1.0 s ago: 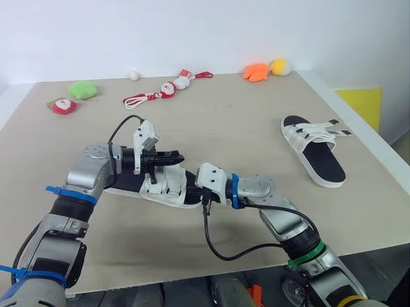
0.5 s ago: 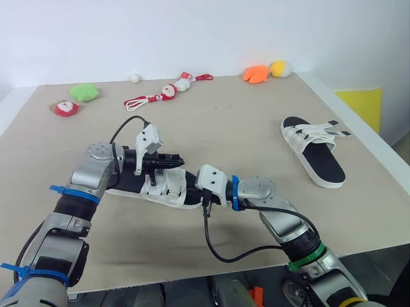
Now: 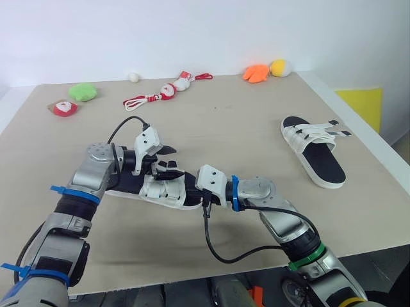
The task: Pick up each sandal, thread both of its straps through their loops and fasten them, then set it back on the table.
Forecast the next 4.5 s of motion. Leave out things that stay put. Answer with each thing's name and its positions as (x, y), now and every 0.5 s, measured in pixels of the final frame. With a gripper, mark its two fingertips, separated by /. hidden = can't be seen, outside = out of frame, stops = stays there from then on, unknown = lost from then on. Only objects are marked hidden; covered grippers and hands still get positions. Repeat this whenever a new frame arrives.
black and white sandal: (152, 185) (152, 185) (155, 187) (155, 187) (158, 187) (159, 179) (96, 156) (76, 152) stops
left gripper: (177, 151)/(184, 173) (175, 143)/(183, 166) (148, 114)/(161, 141) (153, 146)/(151, 175) (165, 156)/(161, 182) (171, 160)/(168, 171) (106, 136)/(108, 142) (79, 130)/(85, 140) (69, 136)/(85, 160) (110, 158)/(127, 178)
right gripper: (181, 189)/(179, 194) (181, 189)/(179, 194) (190, 184)/(186, 200) (226, 136)/(221, 160) (223, 129)/(219, 158) (223, 127)/(217, 158) (216, 126)/(207, 154) (212, 124)/(203, 152) (226, 129)/(217, 153) (254, 157)/(245, 176)

